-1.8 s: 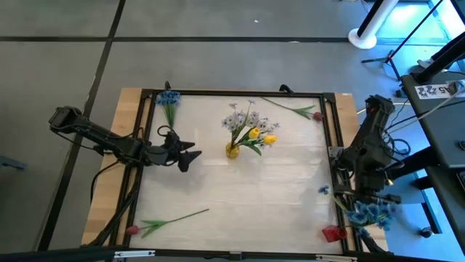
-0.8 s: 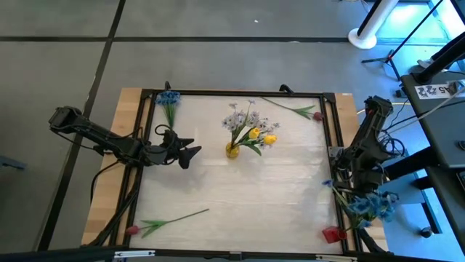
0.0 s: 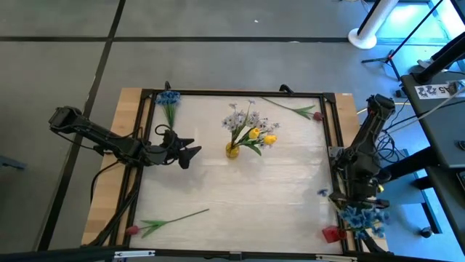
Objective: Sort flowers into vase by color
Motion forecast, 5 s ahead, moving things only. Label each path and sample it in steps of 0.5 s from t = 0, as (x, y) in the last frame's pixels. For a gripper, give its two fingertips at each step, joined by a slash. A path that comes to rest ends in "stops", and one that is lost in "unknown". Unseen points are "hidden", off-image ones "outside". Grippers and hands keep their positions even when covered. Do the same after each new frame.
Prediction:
loose blue flower spray: (356, 218) (335, 209) (322, 203) (321, 198) (325, 194) stops
red vase: (333, 234) (309, 219) (305, 213) stops
robot's left gripper: (195, 140)/(201, 148) (197, 141)/(203, 149) (197, 139)/(203, 147) (198, 140)/(203, 149) (197, 141)/(202, 151) (196, 138)/(202, 151) (197, 141)/(202, 153) (199, 147)/(202, 161) (200, 152)/(202, 167) (199, 158)/(199, 173) (199, 158)/(199, 174)
robot's right gripper: (362, 229)/(362, 229) (333, 219)/(333, 219) (325, 214)/(315, 204) (337, 207)/(322, 193) (327, 174)/(319, 158) (320, 130)/(323, 120) (291, 127)/(299, 120) (287, 91)/(296, 94) (306, 104)/(313, 112) (309, 105)/(314, 113) (306, 109)/(310, 115)

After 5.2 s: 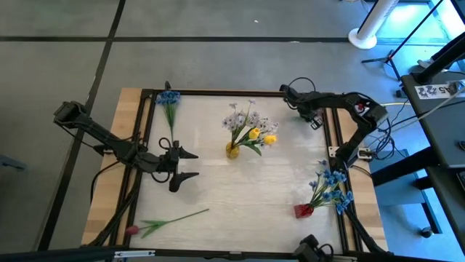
red tulip: (294, 109) (290, 126) (287, 140) (285, 137) (276, 125) (291, 129) (304, 169) (312, 196) (310, 200) (307, 199) (308, 197)
robot's left gripper: (199, 158)/(199, 174) (199, 158)/(199, 174) (199, 159)/(200, 173) (200, 159)/(200, 173) (198, 167)/(197, 180) (198, 166)/(198, 179) (195, 177)/(186, 195) (195, 177)/(186, 195) (194, 180)/(183, 197) (205, 161)/(204, 177) (199, 149)/(203, 163)
robot's right gripper: (307, 113)/(309, 115) (293, 121)/(294, 121) (281, 128)/(288, 127) (285, 129)/(287, 128) (267, 110)/(268, 110) (292, 112)/(292, 112) (305, 175)/(305, 175) (315, 196)/(315, 196) (312, 200)/(312, 200) (308, 201)/(305, 199) (313, 199)/(308, 194)

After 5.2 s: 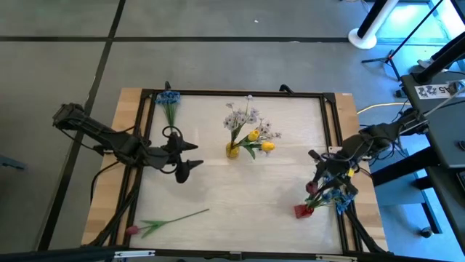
red tulip: (310, 196) (297, 192) stops
tight blue flower bunch: (169, 111) (169, 111) (169, 111) (169, 111) (176, 110) (190, 129) (206, 158) (226, 173) (236, 174) (248, 175) (335, 167)
robot's left gripper: (198, 148)/(203, 162) (177, 130)/(189, 137) (165, 120)/(177, 120) (166, 116)/(177, 116) (169, 121)/(170, 121) (199, 123)/(199, 123) (206, 167)/(206, 168) (230, 177)/(230, 178) (235, 175)/(235, 177) (227, 183)/(226, 191) (204, 195)/(200, 208)
robot's right gripper: (315, 194)/(310, 189) (326, 179)/(320, 171) (324, 173)/(317, 164) (320, 176)/(314, 167) (314, 178)/(309, 169) (301, 151)/(299, 140) (256, 176)/(255, 163) (233, 184)/(231, 170) (227, 186)/(226, 168) (234, 178)/(233, 176) (313, 179)/(312, 179)

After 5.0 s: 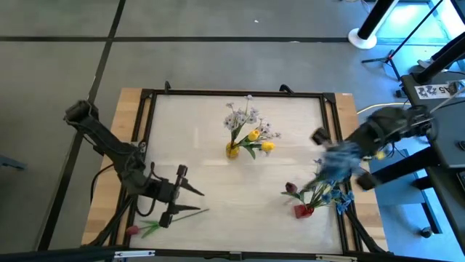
loose blue flower spray: (326, 194) (326, 194) (326, 194) (326, 193) (312, 185) stops
tight blue flower bunch: (335, 167) (333, 180) (330, 194) (329, 198) (322, 199) (317, 200) (313, 201) stops
robot's left gripper: (204, 195)/(200, 208) (214, 181)/(212, 194) (213, 186)/(211, 198) (216, 182)/(213, 193) (216, 188)/(216, 197) (198, 188)/(202, 193) (202, 188)/(204, 191) (189, 214)/(191, 216) (154, 241)/(157, 242) (138, 239)/(145, 242) (138, 230)/(143, 236)
robot's right gripper: (313, 179)/(312, 179) (332, 189)/(332, 188) (323, 204)/(323, 204) (324, 206)/(324, 206) (321, 206)/(321, 205) (314, 203)/(311, 201) (324, 199)/(315, 191) (336, 181)/(326, 168) (336, 163)/(328, 149) stops

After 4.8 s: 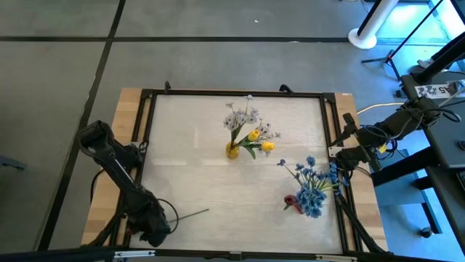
red tulip: (294, 202) (294, 202) (294, 202) (294, 202) (294, 202) (294, 202) (294, 202) (294, 202) (294, 202) (296, 194) (298, 186)
red tulip: (162, 223) (164, 221) (164, 221) (190, 187) (225, 173) (244, 184) (250, 195) (250, 197) (249, 199) (273, 189) (297, 179)
robot's left gripper: (135, 234)/(141, 240) (144, 226)/(148, 231) (146, 224)/(147, 228) (176, 194)/(176, 194) (221, 161)/(221, 161) (238, 158)/(238, 158) (252, 178)/(252, 178) (250, 185)/(250, 185) (248, 175)/(246, 177) (213, 165)/(212, 174) (196, 176)/(197, 187)
robot's right gripper: (335, 162)/(328, 148) (333, 159)/(327, 145) (331, 156)/(325, 141) (331, 154)/(325, 139) (310, 156)/(306, 142) (279, 174)/(279, 167) (247, 191)/(249, 187) (244, 190)/(245, 189) (245, 190)/(245, 190) (256, 180)/(256, 180) (279, 156)/(279, 156)

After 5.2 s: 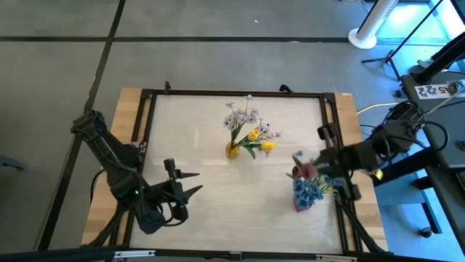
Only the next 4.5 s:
red tulip: (307, 175) (335, 160) (334, 156) (329, 178) (332, 182) (334, 187) (333, 191) (326, 194) (321, 195) (316, 196)
robot's left gripper: (199, 175)/(201, 186) (205, 165)/(209, 175) (215, 175)/(219, 186) (218, 184)/(222, 194) (221, 188)/(223, 198) (221, 190)/(223, 200) (224, 185)/(227, 195) (225, 181)/(228, 191) stops
robot's right gripper: (302, 166)/(302, 166) (334, 161)/(334, 161) (339, 148)/(339, 148) (331, 177)/(331, 177) (327, 190)/(327, 190) (341, 187)/(341, 187) (336, 192)/(336, 192) (328, 196)/(328, 196) (320, 199)/(320, 199) (319, 201)/(315, 196)

